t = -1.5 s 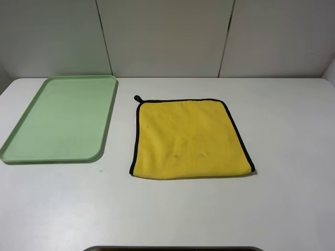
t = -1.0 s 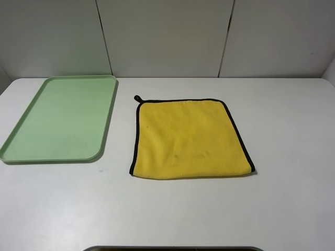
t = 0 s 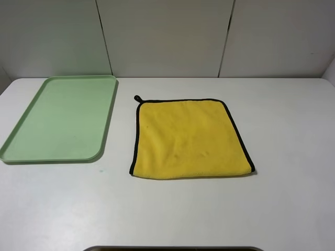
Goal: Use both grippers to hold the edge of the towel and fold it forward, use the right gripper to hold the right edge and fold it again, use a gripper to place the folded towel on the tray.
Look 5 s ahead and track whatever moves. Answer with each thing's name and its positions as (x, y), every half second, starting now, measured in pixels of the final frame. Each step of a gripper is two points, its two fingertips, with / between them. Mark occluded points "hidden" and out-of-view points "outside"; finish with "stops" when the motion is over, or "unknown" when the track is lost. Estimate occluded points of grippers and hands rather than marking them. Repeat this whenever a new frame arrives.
left gripper: outside outside outside (48, 160)/(48, 155) (83, 200)/(83, 188) (102, 203)/(104, 174) (112, 200)/(115, 162) (113, 200)/(116, 161) (116, 197)/(119, 159) (128, 188)/(129, 151) (148, 178)/(147, 143)
right gripper: outside outside outside (264, 116)/(260, 109) (237, 142)/(235, 136) (243, 162)/(241, 148) (254, 182)/(247, 149) (251, 191)/(244, 157) (249, 199)/(242, 165) stops

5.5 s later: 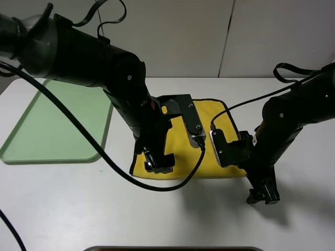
yellow towel with black trim: (189, 139) (189, 139) (189, 139) (189, 139) (189, 139) (189, 142) (189, 145) (189, 145) (191, 144) (193, 148) (195, 153)
left gripper: (169, 170)/(164, 138) (165, 186)/(161, 153) (163, 197)/(159, 164) (164, 195)/(161, 164) (164, 190)/(161, 163) (165, 182)/(162, 166) (165, 174)/(164, 168) (162, 169)/(161, 164) (157, 163)/(156, 158) (152, 161)/(152, 156) (148, 159)/(148, 154)
right gripper: (248, 202)/(241, 168) (248, 202)/(241, 168) (248, 202)/(241, 168) (248, 202)/(241, 168) (246, 199)/(240, 168) (240, 189)/(237, 170) (234, 178)/(233, 171) (237, 171)/(237, 166) (245, 167)/(246, 162) (252, 168)/(253, 163) (259, 169)/(260, 164)

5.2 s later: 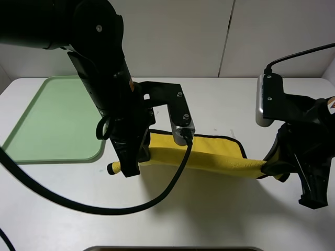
left gripper: (146, 158)/(146, 153) (153, 153)/(153, 148) (159, 151)/(158, 146) (160, 148)/(159, 143) (160, 142)/(159, 138) (159, 137)/(158, 133) (160, 141)/(158, 133) (161, 145)/(156, 127) (163, 149)/(155, 122) (137, 134)/(134, 113) (110, 120)/(113, 104)
right gripper: (262, 170)/(263, 164) (265, 156)/(267, 151) (259, 157)/(260, 152) (249, 150)/(250, 145) (241, 146)/(242, 141) (237, 146)/(239, 142) (237, 148)/(240, 140) (237, 153)/(243, 136) (238, 157)/(246, 132) (235, 156)/(247, 131) (233, 154)/(248, 131)

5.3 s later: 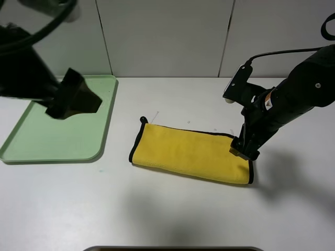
right gripper: (232, 153)/(248, 130) (230, 153)/(248, 130) (228, 152)/(248, 131) (228, 152)/(248, 131) (225, 150)/(252, 134) (223, 148)/(262, 139) (225, 151)/(267, 147) (226, 149)/(267, 148) (229, 155)/(270, 154) (230, 161)/(269, 160) (229, 164)/(263, 163)

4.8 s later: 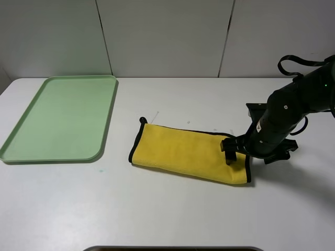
yellow towel with black trim: (191, 154) (193, 152) (200, 152) (214, 143) (228, 134) (231, 132) (229, 133) (221, 137) (214, 140) (211, 140) (210, 139)
right gripper: (229, 164)/(266, 163) (234, 159)/(249, 158) (241, 159)/(245, 157) (252, 138)/(256, 136) (263, 117)/(267, 115) (256, 112)/(260, 110) (244, 111)/(248, 110) (223, 123)/(227, 122) (211, 132)/(215, 130) (195, 132)/(210, 129) (185, 131)/(212, 127)

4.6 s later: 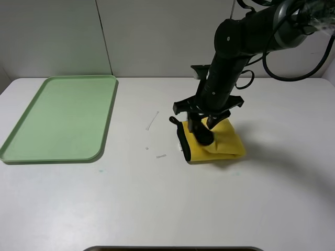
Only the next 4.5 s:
right gripper: (191, 132)/(209, 129) (183, 131)/(213, 127) (202, 127)/(239, 115) (233, 134)/(275, 117) (273, 147)/(321, 132) outside outside outside outside outside

